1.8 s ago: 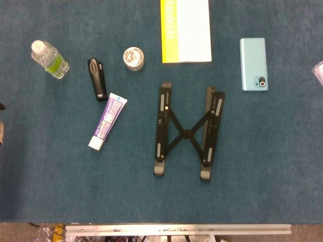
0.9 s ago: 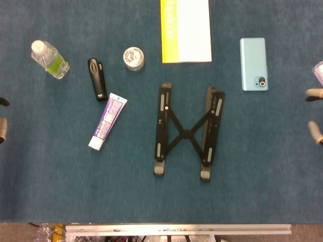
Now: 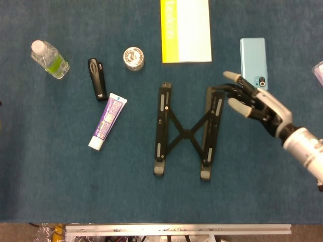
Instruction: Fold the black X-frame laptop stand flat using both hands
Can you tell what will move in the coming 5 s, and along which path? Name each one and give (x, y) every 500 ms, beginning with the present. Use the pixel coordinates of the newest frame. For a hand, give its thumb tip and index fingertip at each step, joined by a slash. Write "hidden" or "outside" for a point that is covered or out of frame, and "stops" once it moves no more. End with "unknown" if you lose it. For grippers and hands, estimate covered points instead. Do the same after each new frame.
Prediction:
black X-frame laptop stand: (187, 130) (183, 134) (182, 138) (181, 144) (181, 147) (181, 148) (182, 149) (181, 148) stops
right robot hand: (229, 100)/(224, 74) (212, 102)/(204, 81) (218, 116)/(205, 94) (218, 150)/(198, 124) (218, 167)/(196, 141) (219, 171)/(197, 146) (219, 162)/(199, 139) (222, 148)/(203, 127) (223, 140)/(204, 121) (214, 153)/(197, 139) (215, 150)/(195, 133)

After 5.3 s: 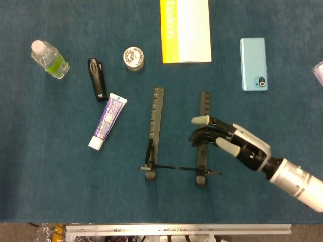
left robot hand: outside outside (9, 120)/(14, 106) (38, 117)/(45, 105) (61, 118)/(69, 108) (92, 125)/(101, 119) (118, 130)/(131, 127) (136, 134)/(147, 128) (137, 140)/(146, 134) (134, 132)/(144, 127) (144, 132)/(154, 125)
right robot hand: (217, 140)/(192, 120) (237, 134)/(211, 114) (262, 127)/(236, 103) (272, 129)/(246, 104) (265, 137)/(243, 107) (263, 139)/(242, 109) (262, 138)/(242, 109) (262, 140)/(242, 112) (265, 139)/(245, 111) (267, 139)/(246, 110) (270, 138)/(249, 109)

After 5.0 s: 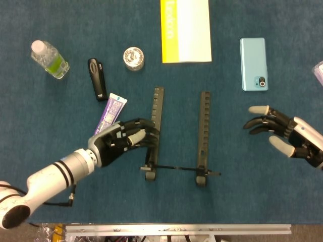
black X-frame laptop stand: (179, 148) (179, 148) (178, 149) (177, 149) (177, 149) (177, 149) (177, 148) (177, 147) (177, 140) (177, 135) (177, 136)
left robot hand: (144, 132)/(154, 125) (146, 140)/(156, 133) (145, 148)/(155, 143) (137, 141)/(147, 135) (116, 126)/(127, 118) (97, 118)/(106, 105) (89, 115)/(98, 102) (86, 112)/(95, 98) (82, 110)/(91, 96) (82, 115)/(92, 99) (93, 130)/(109, 110)
right robot hand: (270, 138)/(249, 109) (273, 137)/(253, 108) (276, 136)/(255, 108) (271, 146)/(251, 112) (252, 170)/(236, 118) (226, 187)/(214, 124) (210, 185)/(197, 125) (203, 171)/(195, 112) (209, 151)/(207, 94) (220, 140)/(217, 83) (232, 146)/(219, 94)

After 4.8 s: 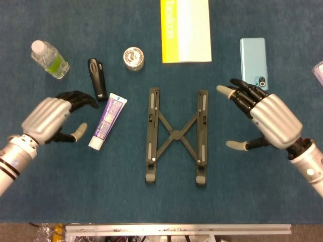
left robot hand: (85, 124)/(97, 106) (105, 141)/(127, 116) (127, 142)/(153, 119) (139, 144)/(166, 126) (140, 136)/(168, 119) (142, 132)/(169, 115) (144, 131)/(171, 112) (145, 130)/(171, 111) (147, 130)/(173, 110) (152, 133)/(179, 113) (158, 135)/(183, 115)
right robot hand: (227, 143)/(217, 88) (241, 151)/(223, 104) (248, 154)/(226, 111) (240, 158)/(213, 122) (231, 156)/(201, 125) (225, 154)/(192, 127) (219, 153)/(185, 130) (212, 154)/(176, 134) (208, 152)/(172, 133) (205, 151)/(170, 131) (201, 151)/(166, 130)

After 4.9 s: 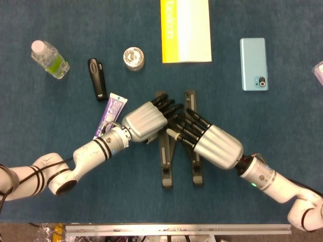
black X-frame laptop stand: (179, 138) (179, 139) (178, 139) (178, 139) (178, 139) (178, 139) (178, 139) (176, 139) (173, 139) stops
left robot hand: (157, 135)/(183, 115) (161, 137)/(184, 116) (151, 128)/(177, 106) (108, 99)/(126, 70) (43, 102)/(48, 64) (20, 107)/(18, 67) (12, 109)/(8, 69) (5, 110)/(1, 70) (3, 110)/(0, 70) (5, 111)/(0, 70) (7, 111)/(1, 70)
right robot hand: (201, 151)/(167, 131) (199, 150)/(164, 130) (204, 149)/(172, 123) (222, 153)/(190, 119) (224, 158)/(183, 131) (207, 154)/(160, 141) (199, 157)/(152, 147) (193, 158)/(147, 149) (189, 157)/(144, 147) (186, 157)/(143, 146) (183, 157)/(143, 145)

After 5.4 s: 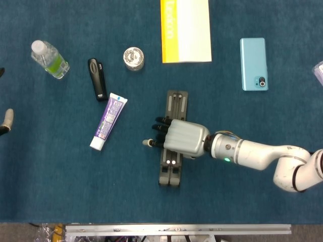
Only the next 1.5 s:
left robot hand: (11, 109)/(4, 69) (9, 105)/(3, 65) (1, 102)/(0, 64) (1, 113)/(0, 76)
right robot hand: (183, 156)/(143, 142) (196, 136)/(162, 114) (257, 107)/(238, 69) (313, 106)/(307, 61)

